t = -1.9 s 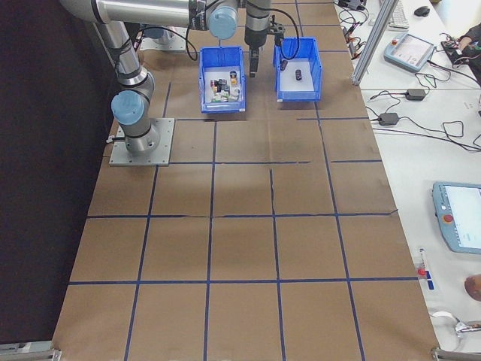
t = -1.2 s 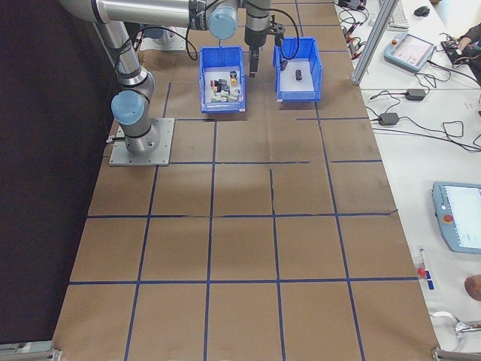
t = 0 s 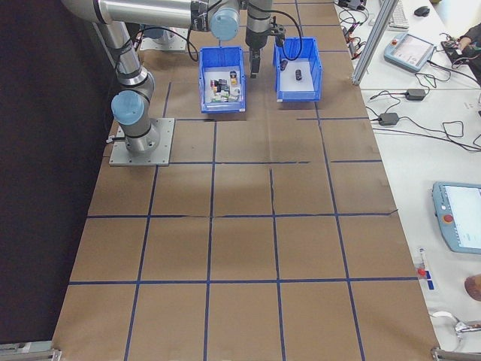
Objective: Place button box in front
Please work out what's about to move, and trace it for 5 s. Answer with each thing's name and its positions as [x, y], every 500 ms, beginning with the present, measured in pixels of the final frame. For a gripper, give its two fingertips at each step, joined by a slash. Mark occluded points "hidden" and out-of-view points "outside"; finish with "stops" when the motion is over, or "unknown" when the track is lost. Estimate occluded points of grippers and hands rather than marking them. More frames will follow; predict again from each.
blue bin with dark cylinders: [298, 69] [298, 69] [298, 69] [298, 69] [298, 69] [298, 69] [298, 69] [298, 69] [303, 71] [312, 75] [321, 78]
left gripper: outside outside outside outside [195, 45]/[216, 45] [195, 52]/[216, 53] [194, 64]/[215, 64] [194, 70]/[212, 71] [197, 70]/[210, 71] [200, 68]/[208, 68] [203, 66]/[207, 66]
right gripper: [253, 77]/[254, 71] [276, 76]/[267, 66] [291, 71]/[276, 61] [294, 62]/[277, 56] [297, 54]/[277, 51] [295, 53]/[275, 53] [291, 58]/[270, 58] [287, 61]/[272, 61] [289, 63]/[279, 63] [294, 66]/[287, 66] [299, 69]/[295, 69]

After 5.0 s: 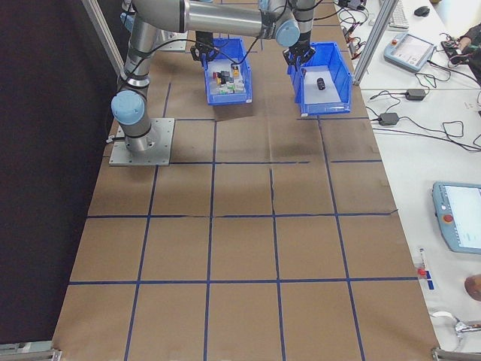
blue bin with colored buttons: [228, 71] [254, 64] [281, 57] [301, 55] [304, 70] [305, 79] stops
blue bin with dark cylinders: [322, 78] [310, 97] [298, 115] [286, 128] [273, 127] [260, 124] [247, 119] [243, 107] [238, 95] [234, 83] [234, 79]
left gripper: [203, 65]/[207, 65] [230, 57]/[234, 57] [257, 48]/[261, 48] [278, 46]/[282, 46] [282, 60]/[286, 59] [282, 64]/[290, 63] [273, 51]/[293, 52] outside outside outside outside
right gripper: [299, 69]/[295, 69] [286, 86]/[282, 86] [273, 103]/[269, 103] [260, 115]/[256, 115] [247, 114]/[243, 114] [234, 112]/[231, 112] [222, 106]/[218, 106] [219, 95]/[215, 95] [217, 83]/[213, 83] [214, 72]/[210, 72] [215, 68]/[211, 68]

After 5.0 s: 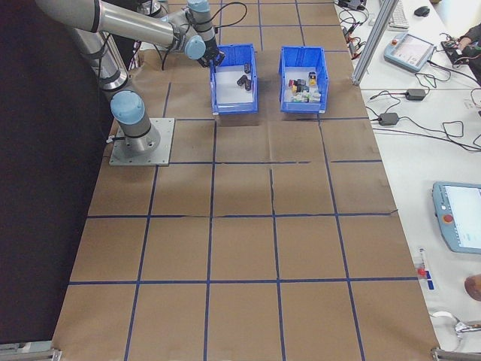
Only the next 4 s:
right gripper: [215, 68]/[211, 68] [220, 65]/[210, 66] [224, 63]/[209, 64] [232, 61]/[212, 61] [245, 61]/[227, 58] [248, 65]/[236, 61] [250, 69]/[246, 64] [251, 72]/[252, 66] [251, 73]/[252, 67]

